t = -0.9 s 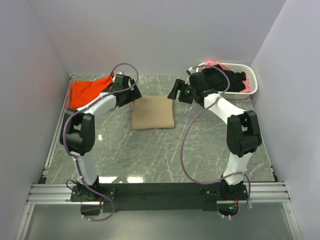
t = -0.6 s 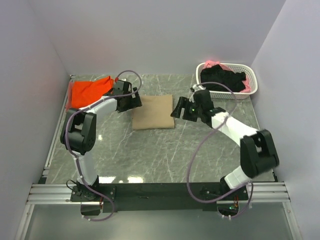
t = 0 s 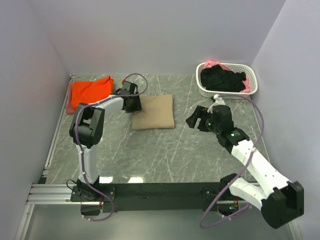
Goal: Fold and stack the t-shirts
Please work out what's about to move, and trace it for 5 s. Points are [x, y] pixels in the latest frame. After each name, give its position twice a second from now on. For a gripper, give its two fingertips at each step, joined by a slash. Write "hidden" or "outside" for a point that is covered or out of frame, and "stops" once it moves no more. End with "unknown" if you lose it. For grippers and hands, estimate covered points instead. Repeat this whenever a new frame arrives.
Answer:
folded tan t-shirt: [153, 112] [153, 112] [136, 108] [123, 98] [116, 90] [111, 85] [106, 82] [99, 84] [95, 87] [91, 91] [88, 92]
robot's left gripper: [134, 112]/[141, 110] [137, 110]/[138, 110] [121, 102]/[121, 102] [110, 87]/[110, 87] [106, 77]/[106, 77] [104, 72]/[104, 72] [101, 65]/[102, 65] [88, 70]/[88, 70] [77, 79]/[77, 79] [66, 88]/[78, 86] [65, 84]/[81, 79]
robot's right gripper: [187, 120]/[199, 122] [192, 130]/[205, 132] [192, 131]/[205, 133] [192, 132]/[205, 134] [192, 132]/[205, 134] [192, 132]/[205, 134] [191, 133]/[204, 135] stops

